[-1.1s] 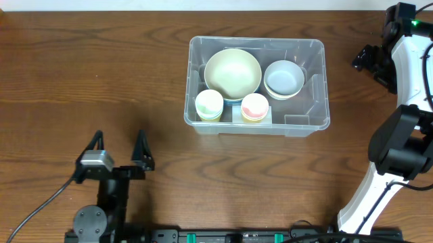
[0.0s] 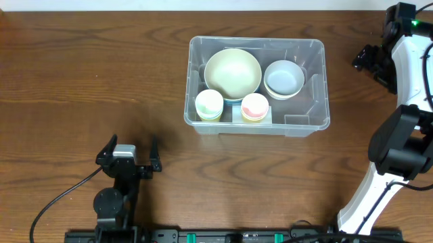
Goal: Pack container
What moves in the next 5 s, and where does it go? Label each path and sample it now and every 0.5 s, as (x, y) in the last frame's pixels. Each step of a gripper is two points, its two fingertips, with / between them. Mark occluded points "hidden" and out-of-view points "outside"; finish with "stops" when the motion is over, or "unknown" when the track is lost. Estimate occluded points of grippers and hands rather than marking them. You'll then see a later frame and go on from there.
robot's right gripper: (361, 70)/(389, 89) (361, 70)/(389, 89) (361, 70)/(389, 89) (361, 70)/(389, 89) (357, 43)/(391, 66) (335, 96)/(369, 115) (311, 126)/(347, 124) (306, 136)/(342, 131) stops

